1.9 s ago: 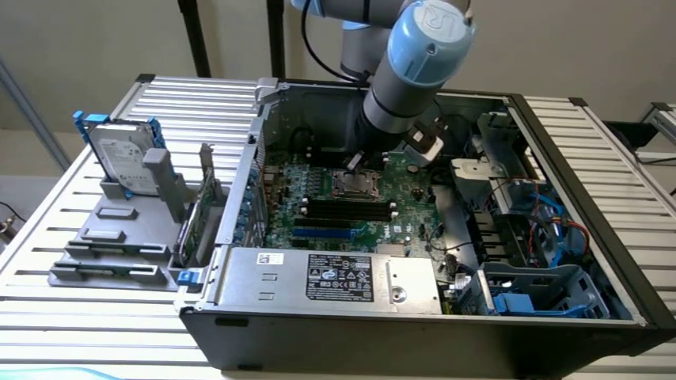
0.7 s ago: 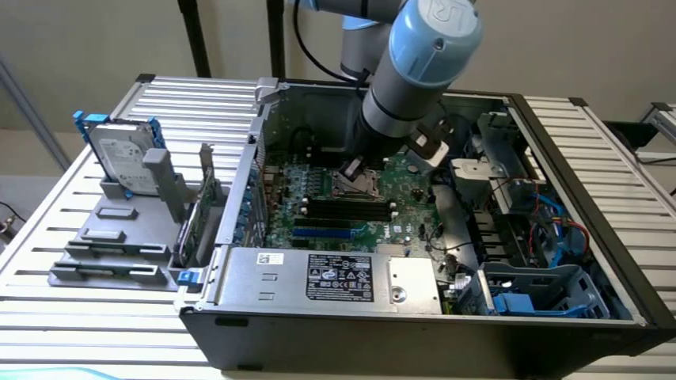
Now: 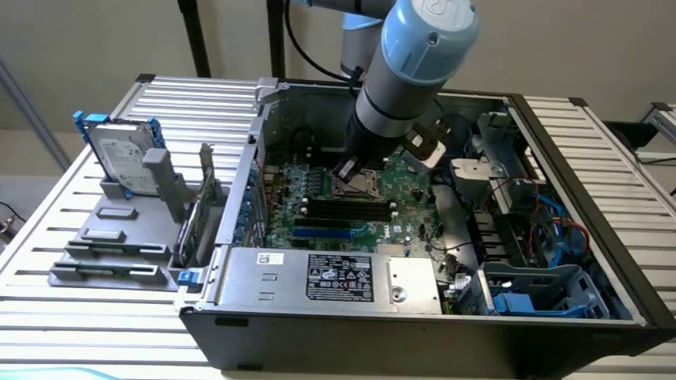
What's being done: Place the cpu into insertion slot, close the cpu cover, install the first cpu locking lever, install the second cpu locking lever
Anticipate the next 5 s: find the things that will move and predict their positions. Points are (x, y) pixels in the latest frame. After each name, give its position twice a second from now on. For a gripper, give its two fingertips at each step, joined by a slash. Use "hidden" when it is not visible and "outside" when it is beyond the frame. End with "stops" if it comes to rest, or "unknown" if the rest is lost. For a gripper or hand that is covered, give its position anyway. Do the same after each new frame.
gripper: (352, 175)/(352, 175) (347, 177)/(348, 176) (344, 178)/(344, 177) (342, 179)/(342, 179) (340, 180)/(340, 180) (339, 182)/(339, 182) (335, 185)/(335, 185) (331, 187)/(332, 187) stops

